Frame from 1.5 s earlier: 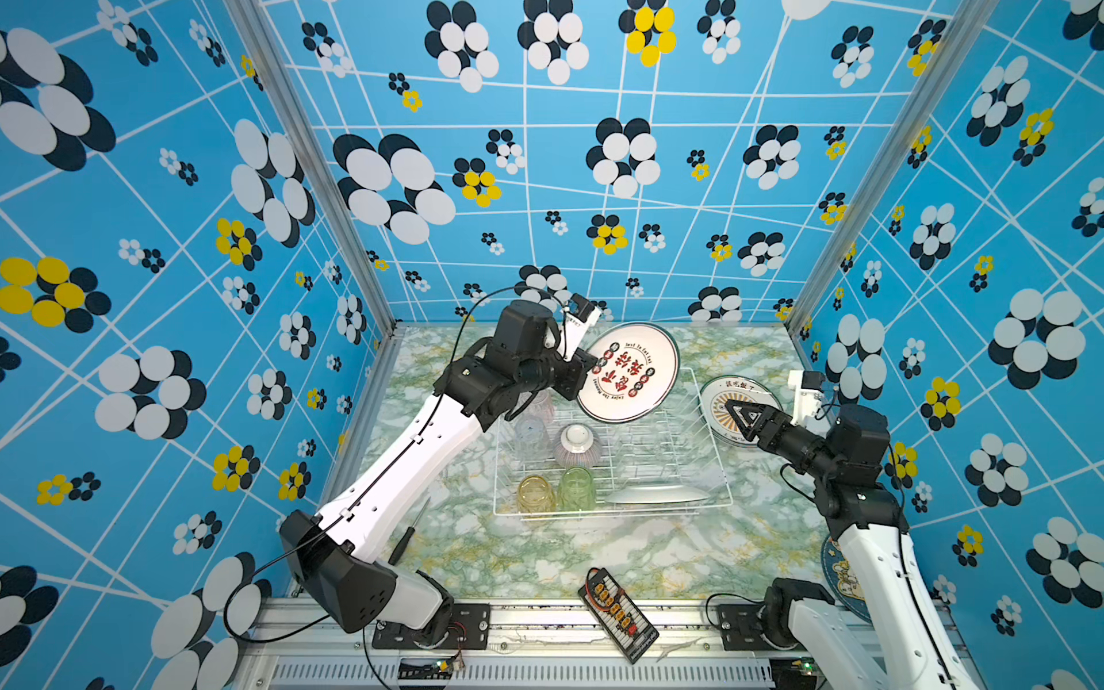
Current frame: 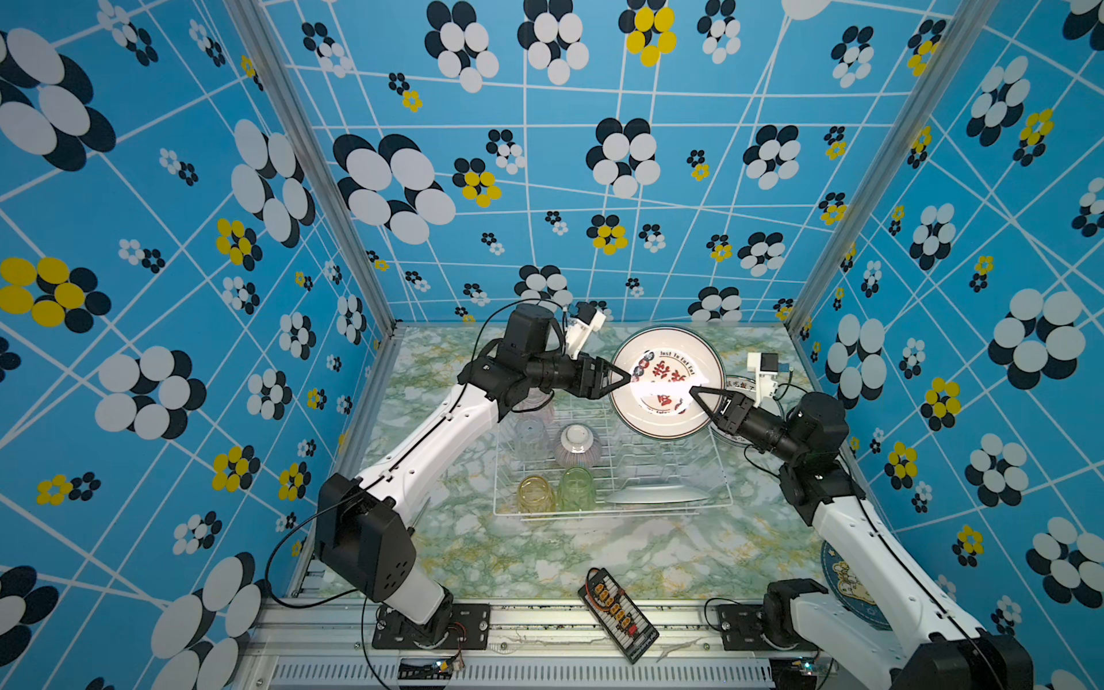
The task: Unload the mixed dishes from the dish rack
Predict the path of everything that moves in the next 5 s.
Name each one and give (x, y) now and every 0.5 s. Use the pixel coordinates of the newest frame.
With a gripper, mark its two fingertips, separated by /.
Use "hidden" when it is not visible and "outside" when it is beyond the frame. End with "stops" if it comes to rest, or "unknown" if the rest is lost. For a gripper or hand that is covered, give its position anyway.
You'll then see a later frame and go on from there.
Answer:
white plate with red characters: (666, 381) (717, 392) (768, 402) (762, 407) (756, 409) (753, 413) (752, 417) (750, 419) (745, 412) stops
robot's left gripper: (611, 371)/(629, 378) (583, 394)/(606, 408) (590, 418)/(612, 441) (600, 422)/(622, 446) (602, 421)/(623, 445) (604, 422)/(625, 447) (604, 423)/(625, 447) (603, 423)/(624, 447) (601, 425)/(621, 450) stops
robot's right gripper: (691, 389)/(692, 390) (766, 386)/(767, 387) (785, 419)/(785, 421) (779, 423)/(779, 425) (772, 423)/(773, 426) (768, 429)/(769, 431) (766, 431)/(768, 436) (768, 433)/(776, 449) (761, 420)/(785, 447) (747, 418)/(776, 443) (745, 414)/(776, 437)

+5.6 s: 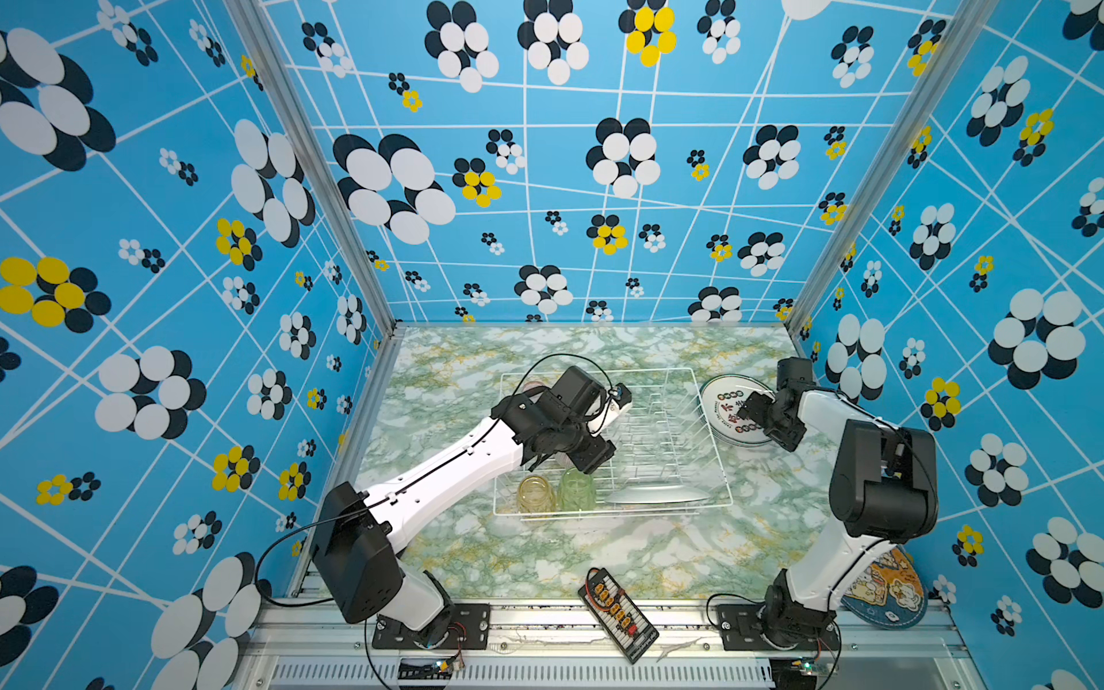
white plate with dark green rim: (661, 493) (661, 493) (661, 493) (661, 493) hidden hidden hidden hidden (669, 493) (668, 490) (651, 445)
robot's left gripper: (591, 432)/(611, 456) (598, 443)/(615, 467) (628, 478)/(639, 507) (650, 498)/(654, 513) (655, 487)/(659, 504) (655, 476)/(658, 489) (657, 470)/(658, 474) (656, 465)/(657, 468) (651, 471)/(651, 474) (655, 469)/(655, 472) (614, 417)/(615, 419)
robot's right gripper: (744, 416)/(777, 439) (776, 388)/(811, 413) (754, 437)/(789, 458) (746, 438)/(779, 460) (747, 437)/(780, 459) (746, 438)/(779, 460) (747, 438)/(779, 460) (747, 437)/(779, 460) (748, 435)/(779, 458) (748, 434)/(779, 457) (740, 437)/(768, 456)

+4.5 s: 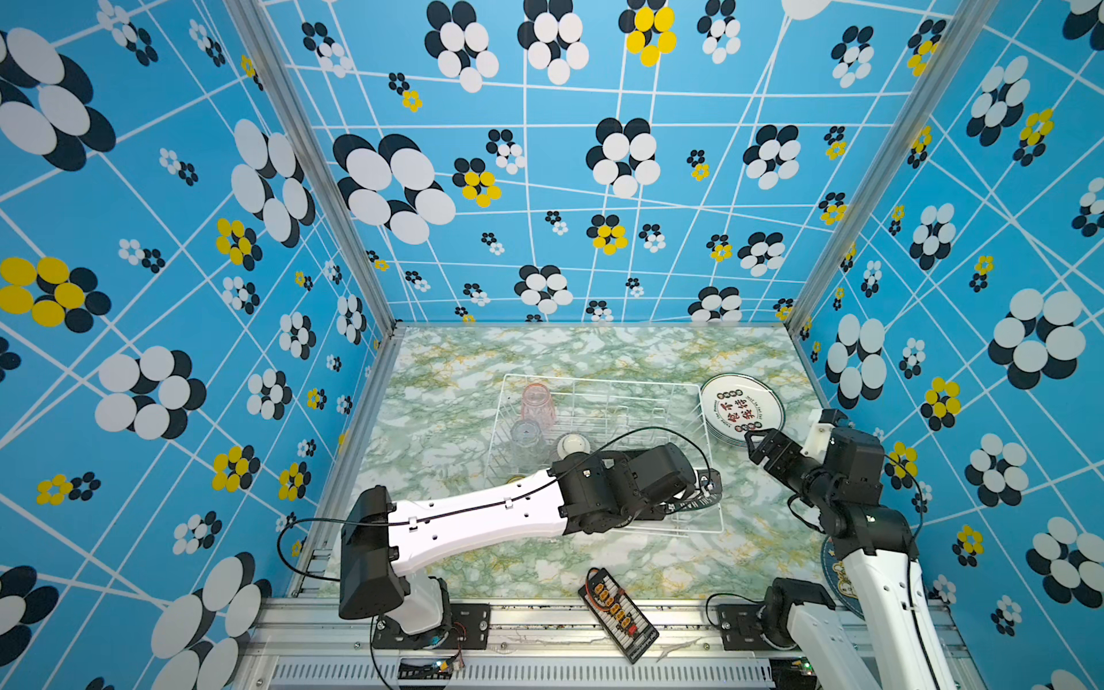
white plate with dark green rim: (668, 490) (651, 445) (648, 410) (664, 392) (670, 390) (684, 385) (749, 350) (798, 373) (780, 392) (757, 402) (746, 407)
robot's left gripper: (655, 469)/(655, 472) (614, 417)/(615, 419) (605, 384)/(607, 386) (620, 380)/(622, 380) (630, 382)/(632, 383) (622, 380)/(636, 385) (563, 368)/(602, 388) (525, 397)/(566, 419) stops
robot's right gripper: (748, 434)/(779, 457) (740, 437)/(768, 457) (721, 428)/(730, 434) (720, 422)/(722, 423) (698, 415)/(698, 417) (696, 412)/(697, 412) (763, 379)/(764, 380) (809, 398)/(810, 400) (788, 414)/(788, 416) (769, 425)/(769, 427) (758, 423)/(758, 425)

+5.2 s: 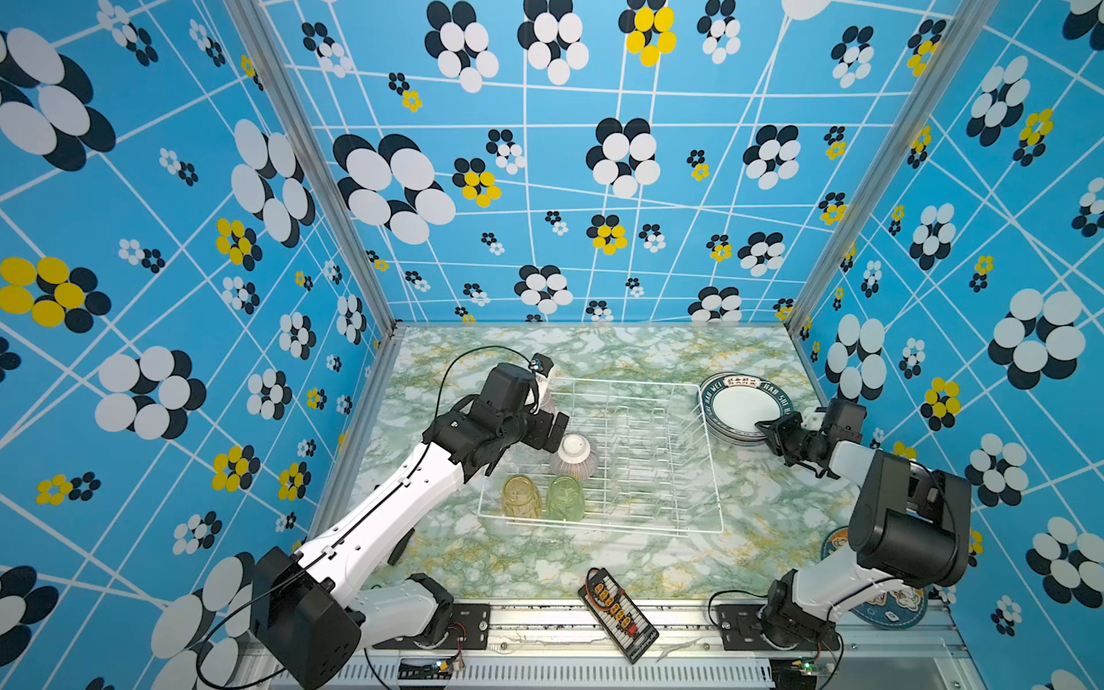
white wire dish rack: (602, 454) (602, 454) (602, 454) (602, 454) (602, 454) (602, 454) (602, 454) (602, 454) (600, 451) (601, 440) (605, 427)
green glass cup: (566, 499) (566, 499) (566, 499) (566, 499) (566, 499) (566, 499) (566, 499) (566, 499) (565, 496) (566, 484) (570, 470)
yellow glass cup: (521, 497) (521, 497) (521, 497) (521, 497) (521, 497) (521, 497) (521, 497) (521, 497) (520, 495) (522, 485) (528, 472)
small pinkish ribbed bowl: (573, 455) (573, 455) (573, 455) (573, 455) (573, 455) (573, 455) (573, 455) (573, 455) (572, 454) (573, 445) (576, 433)
robot's left gripper: (525, 402)/(566, 422) (524, 404)/(565, 424) (505, 401)/(547, 417) (495, 409)/(523, 415) (491, 411)/(518, 415) (483, 422)/(509, 423) (489, 435)/(509, 435) (495, 439)/(509, 439) (497, 442)/(508, 442) (499, 434)/(509, 434) (505, 417)/(516, 417)
robot's right gripper: (757, 424)/(758, 430) (756, 422)/(765, 437) (762, 428)/(778, 448) (760, 423)/(782, 440) (724, 444)/(746, 452) (707, 464)/(726, 469) (704, 465)/(722, 469) (705, 464)/(713, 466) (703, 458)/(705, 459) (701, 443)/(704, 444) (702, 427)/(705, 428)

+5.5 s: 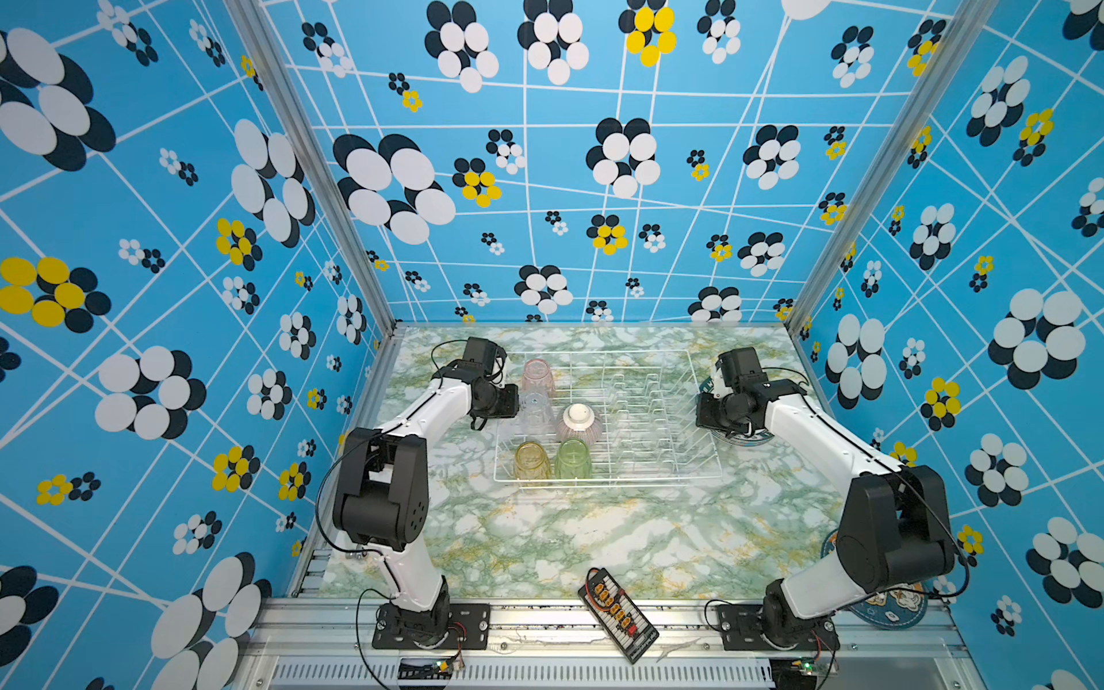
green glass cup: (573, 459) (573, 459) (573, 459) (573, 459) (573, 459) (573, 459) (572, 458) (570, 450) (599, 427) (622, 413) (641, 411)
robot's left gripper: (508, 409)/(519, 409) (500, 405)/(524, 403) (489, 393)/(517, 396) (548, 430)/(583, 448) (560, 444)/(593, 461) (559, 453)/(591, 471) (560, 455)/(589, 470) (550, 440)/(579, 449) (580, 423)/(603, 425) (610, 410)/(623, 407) (634, 410)/(642, 405)
robot's right gripper: (701, 418)/(704, 419) (695, 414)/(711, 418) (699, 403)/(725, 410) (703, 407)/(738, 416) (701, 416)/(737, 425) (697, 417)/(738, 427) (695, 417)/(736, 427) (684, 424)/(714, 432) (658, 431)/(665, 434) (653, 420)/(654, 421) (649, 412)/(649, 412)

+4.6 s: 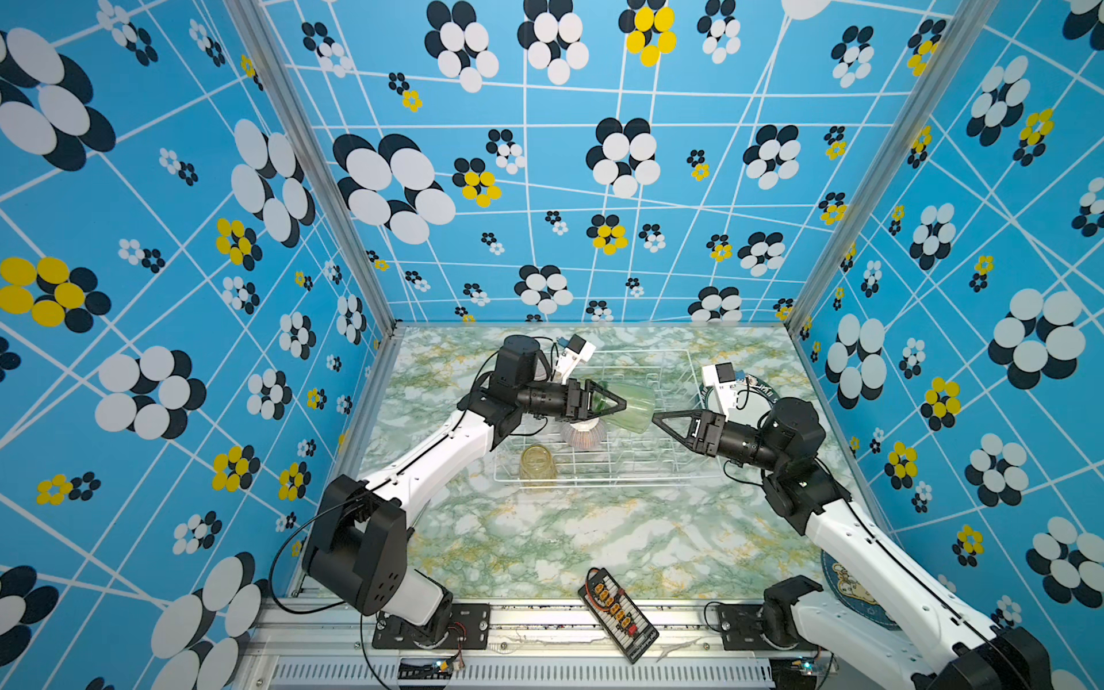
green glass cup: (626, 411) (645, 411) (646, 414) (666, 416) (709, 469) (720, 502) (720, 518) stops
robot's left gripper: (613, 409)/(625, 405) (635, 410)/(643, 405) (632, 415)/(640, 409) (606, 411)/(629, 416) (507, 415)/(553, 428) (498, 435)/(543, 448) (503, 440)/(546, 453) (505, 445)/(548, 457) (507, 446)/(549, 459) (512, 455)/(554, 468) (519, 462)/(555, 474)
robot's right gripper: (653, 418)/(654, 418) (649, 410)/(649, 410) (649, 414)/(649, 414) (659, 422)/(659, 422) (699, 474)/(701, 474) (712, 526)/(714, 526) (696, 522)/(698, 522) (691, 525)/(694, 525) (687, 524)/(702, 522) (681, 495)/(712, 491) (677, 491)/(709, 486)

